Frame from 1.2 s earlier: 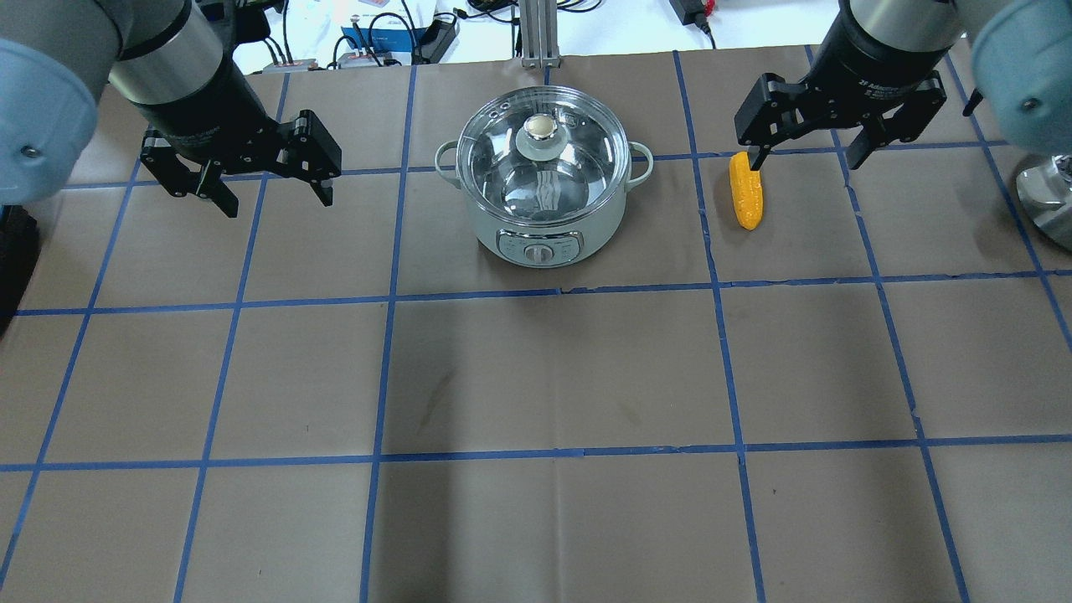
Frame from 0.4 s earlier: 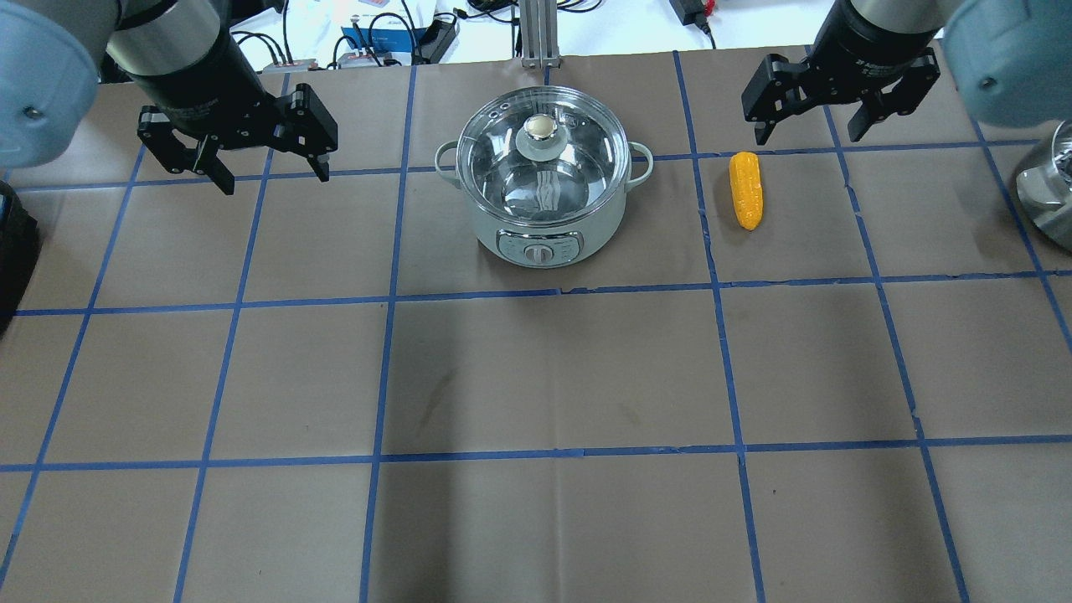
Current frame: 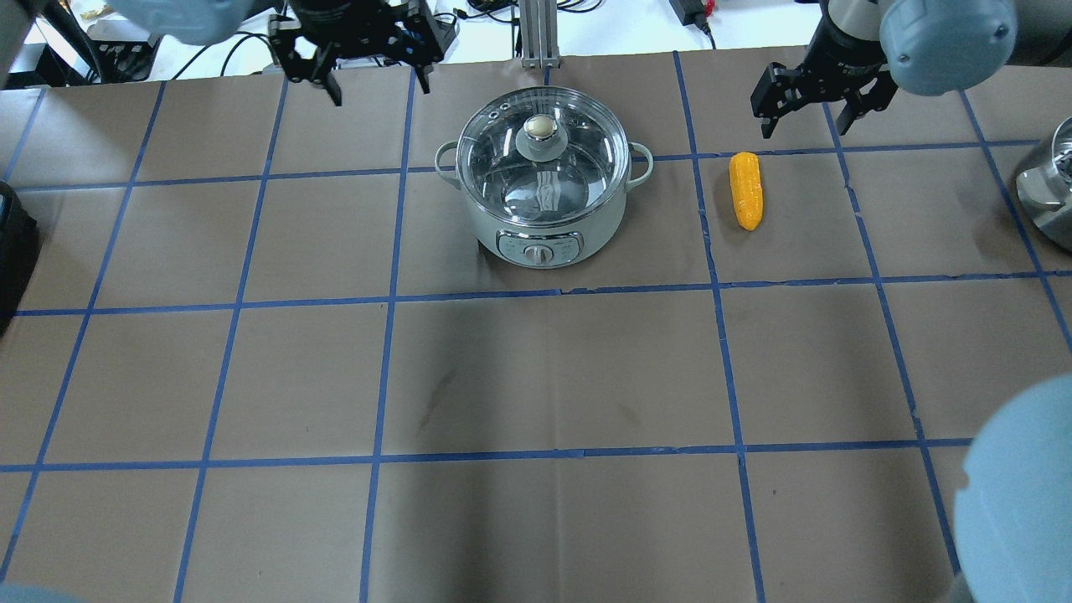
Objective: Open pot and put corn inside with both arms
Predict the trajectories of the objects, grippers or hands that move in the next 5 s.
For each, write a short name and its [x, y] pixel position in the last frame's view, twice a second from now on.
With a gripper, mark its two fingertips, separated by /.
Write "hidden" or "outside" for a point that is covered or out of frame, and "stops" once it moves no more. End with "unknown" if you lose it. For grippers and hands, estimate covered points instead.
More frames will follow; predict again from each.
glass pot lid: [543, 154] [543, 154] [543, 154] [543, 154] [545, 151] [479, 122] [387, 139] [303, 178] [315, 202] [322, 211] [322, 211]
yellow corn cob: [745, 189] [745, 189] [746, 190] [753, 178] [787, 148] [783, 141] [677, 151] [544, 161] [545, 181] stops
robot's left gripper: [336, 100]/[417, 89] [468, 89]/[537, 80] [511, 113]/[575, 106] [511, 127]/[573, 121] [522, 131]/[564, 127] [472, 93]/[508, 89] [298, 99]/[333, 94] [272, 156]/[301, 150] [291, 189]/[318, 182] [277, 180]/[321, 170] [212, 163]/[283, 152]
robot's right gripper: [766, 133]/[834, 131] [740, 161]/[794, 161] [728, 180]/[772, 181] [735, 178]/[756, 179] [772, 126]/[798, 127] [761, 130]/[791, 128] [640, 130]/[667, 129] [532, 147]/[557, 147] [534, 178]/[556, 176] [530, 176]/[570, 172] [551, 148]/[622, 140]

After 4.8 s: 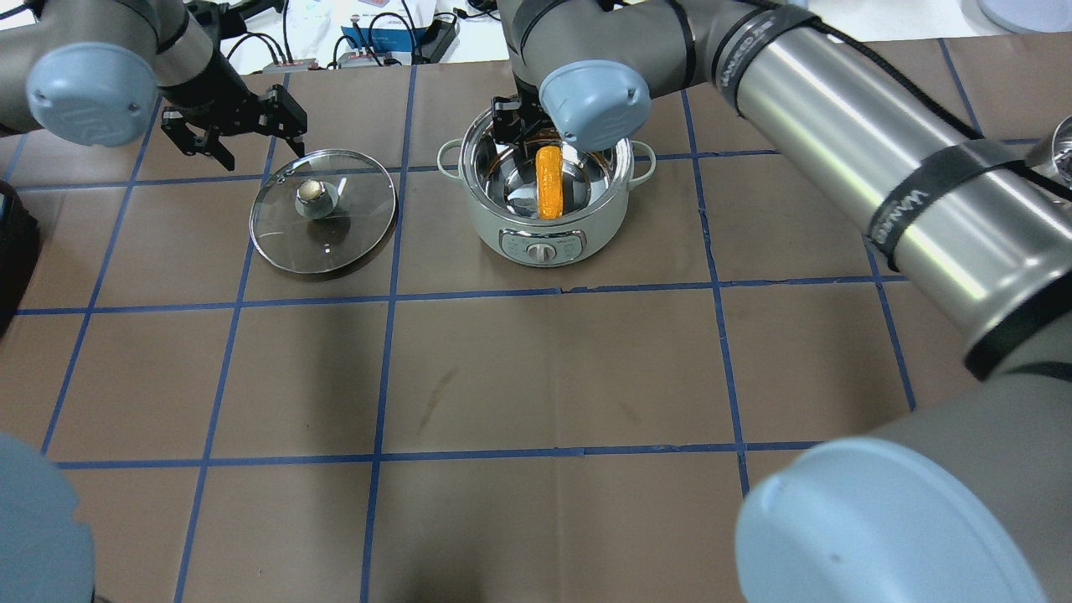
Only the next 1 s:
robot's left gripper: [234, 164]/[298, 152] [203, 173]/[285, 167] [234, 185]/[320, 185]
robot's right gripper: [529, 152]/[595, 145] [631, 157]/[713, 150] [696, 185]/[784, 183]

